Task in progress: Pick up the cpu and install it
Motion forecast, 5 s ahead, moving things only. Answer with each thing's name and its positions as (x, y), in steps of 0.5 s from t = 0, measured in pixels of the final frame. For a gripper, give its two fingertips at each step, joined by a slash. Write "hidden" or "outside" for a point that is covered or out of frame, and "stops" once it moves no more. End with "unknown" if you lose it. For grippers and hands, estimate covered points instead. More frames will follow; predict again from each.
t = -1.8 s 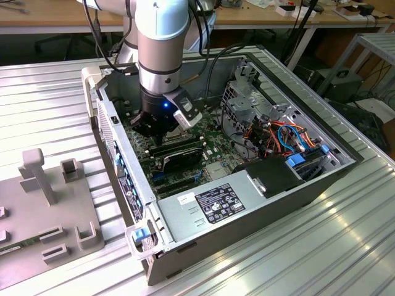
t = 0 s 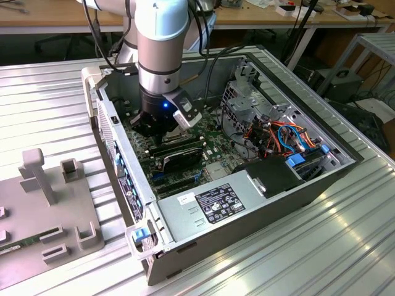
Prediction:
gripper: (158, 142)/(158, 142) (158, 140)/(158, 140) (159, 138)/(159, 138) (159, 137)/(159, 137) (162, 136)/(162, 136) (168, 135)/(168, 135) (174, 134)/(173, 134) (174, 132)/(174, 132) (173, 129)/(172, 129) stops

